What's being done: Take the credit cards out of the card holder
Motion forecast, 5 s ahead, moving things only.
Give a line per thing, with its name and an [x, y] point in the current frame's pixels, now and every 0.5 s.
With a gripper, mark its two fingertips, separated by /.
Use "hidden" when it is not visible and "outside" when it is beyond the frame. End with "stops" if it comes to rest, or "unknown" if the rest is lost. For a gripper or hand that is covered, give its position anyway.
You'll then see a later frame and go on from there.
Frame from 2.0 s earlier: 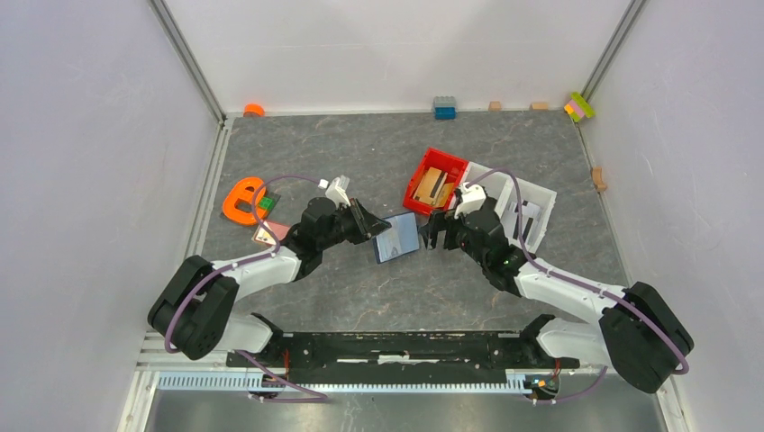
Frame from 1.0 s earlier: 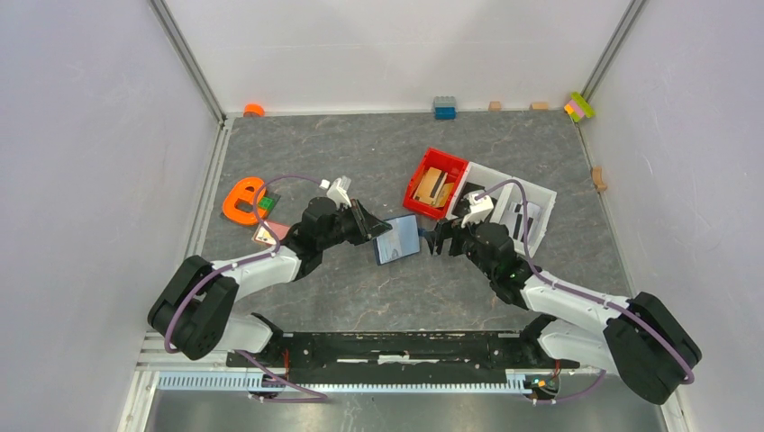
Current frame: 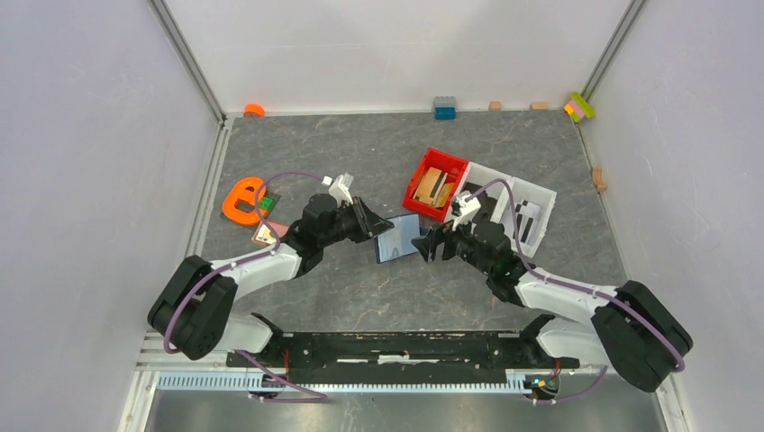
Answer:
blue card holder: [398, 237] [402, 237] [405, 237] [406, 240] [408, 246] [412, 254] stops
robot's left gripper: [391, 225]/[392, 224] [398, 224]/[398, 224] [402, 223]/[402, 223] [402, 224]/[405, 223] [403, 233]/[404, 233] [399, 239]/[405, 238] [396, 243]/[405, 241] [395, 244]/[401, 242] stops
robot's right gripper: [413, 240]/[435, 228] [404, 248]/[416, 237] [406, 245]/[407, 244] [410, 241]/[410, 241] [413, 244]/[413, 244] [411, 247]/[411, 247] stops

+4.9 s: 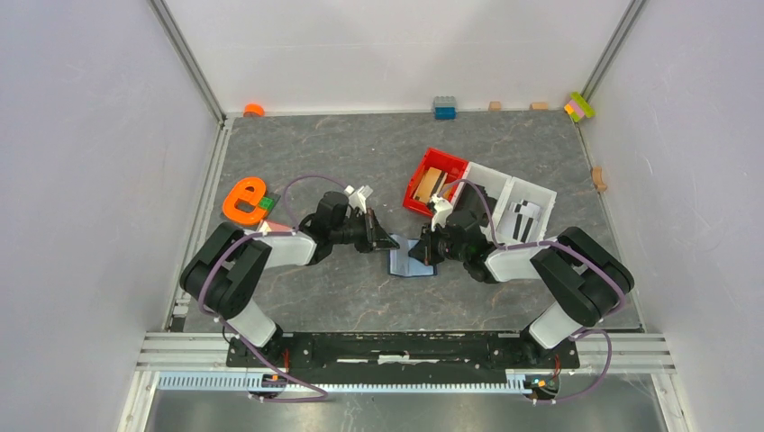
robot's right gripper: [409, 253]/[409, 253] [407, 251]/[407, 251] [406, 254]/[406, 254] [405, 254]/[405, 254] [405, 256]/[406, 255] [406, 253]/[411, 251] [399, 249]/[417, 240] [392, 254]/[410, 243] [396, 251]/[415, 241] [403, 248]/[419, 240] [397, 251]/[414, 242]

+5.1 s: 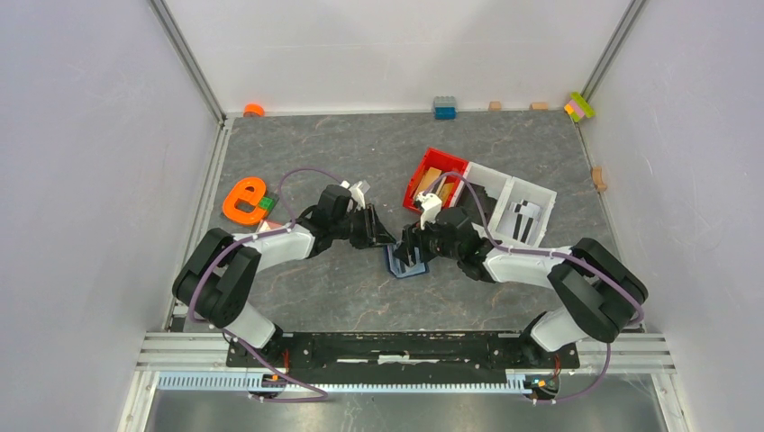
blue card holder: [407, 258] [405, 260] [405, 259] [399, 246] [394, 237] stops
white card with dark stripe: hidden hidden [415, 259] [412, 245] [406, 233] stops
robot's left gripper: [389, 243]/[395, 242] [392, 248]/[396, 246] [392, 246]/[392, 246] [388, 235]/[388, 235] [377, 226]/[377, 226] [377, 222]/[377, 222] [380, 223]/[380, 223] [361, 220]/[369, 218] [365, 219]/[372, 220] [388, 232]/[392, 234] [393, 233]/[398, 236]
robot's right gripper: [394, 253]/[411, 243] [392, 255]/[408, 244] [394, 249]/[416, 237] [416, 235]/[440, 223] [415, 239]/[433, 224] [412, 242]/[426, 227] [419, 237]/[421, 233] [421, 235]/[421, 235] [423, 236]/[423, 236] [419, 237]/[419, 237] [416, 241]/[416, 241]

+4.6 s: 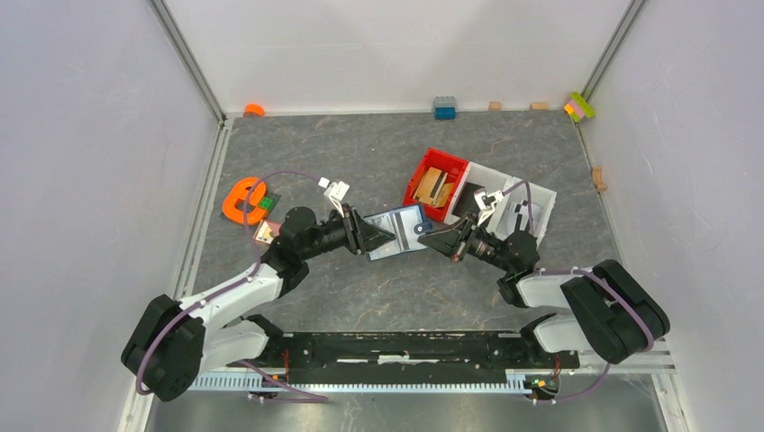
robot's left gripper: [389, 232]/[394, 234] [395, 233]/[400, 236] [397, 231]/[397, 231] [401, 236]/[401, 236] [403, 236]/[403, 236] [399, 230]/[399, 230] [400, 233]/[401, 234] [400, 234]/[401, 235] [401, 235]/[403, 235] stops

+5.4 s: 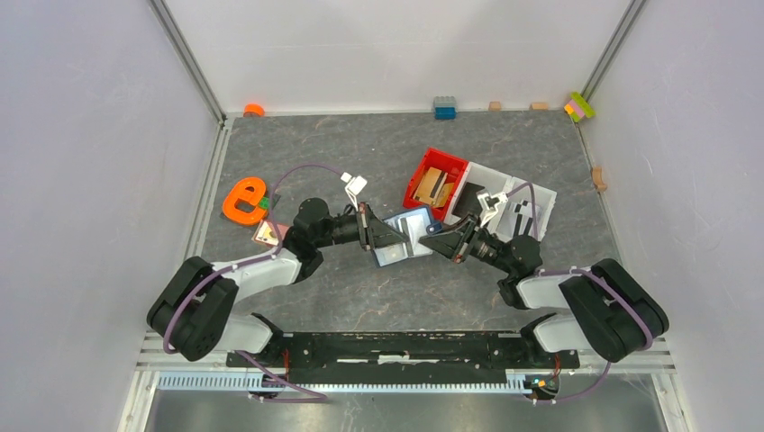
blue card holder: [405, 236] [415, 235] [420, 236] [408, 253] stops
white card with dark stripe: [412, 235] [408, 236] [396, 225] [393, 223] [400, 229] [406, 236] hidden hidden hidden [521, 220] hidden
robot's left gripper: [407, 236]/[407, 236] [402, 236]/[402, 236] [390, 227]/[390, 227] [386, 225]/[386, 225] [390, 228]/[390, 228] [402, 237]/[402, 237] [401, 239]/[403, 240] [383, 234]/[390, 234] stops
robot's right gripper: [419, 238]/[420, 237] [429, 237]/[429, 237] [436, 235]/[437, 234] [426, 242]/[434, 242] [438, 227]/[457, 220] [416, 244]/[422, 232] [414, 240]/[414, 240] [482, 207]/[482, 207] [521, 215]/[521, 215] [512, 210]/[530, 219] [465, 215]/[489, 213]

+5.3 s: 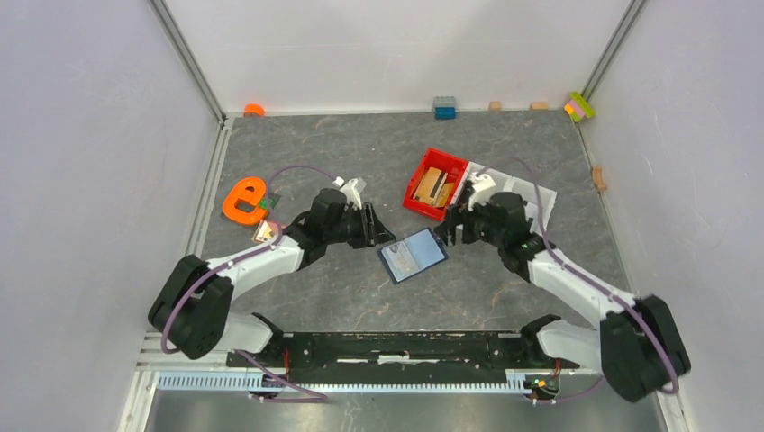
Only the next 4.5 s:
robot's left gripper: [385, 238]/[394, 237] [380, 248]/[389, 246] [382, 257]/[392, 256] [386, 253]/[394, 252] [379, 248]/[388, 247] [386, 258]/[392, 258] [385, 257]/[390, 257] [385, 256]/[389, 256] [383, 250]/[385, 250] [382, 248]/[385, 248]
robot's right gripper: [435, 229]/[458, 219] [429, 246]/[454, 233] [427, 249]/[440, 241] [429, 240]/[429, 240] [421, 243]/[448, 229] [424, 249]/[446, 241] [426, 249]/[439, 245] [434, 251]/[434, 251] [430, 252]/[438, 250] [430, 248]/[452, 243]

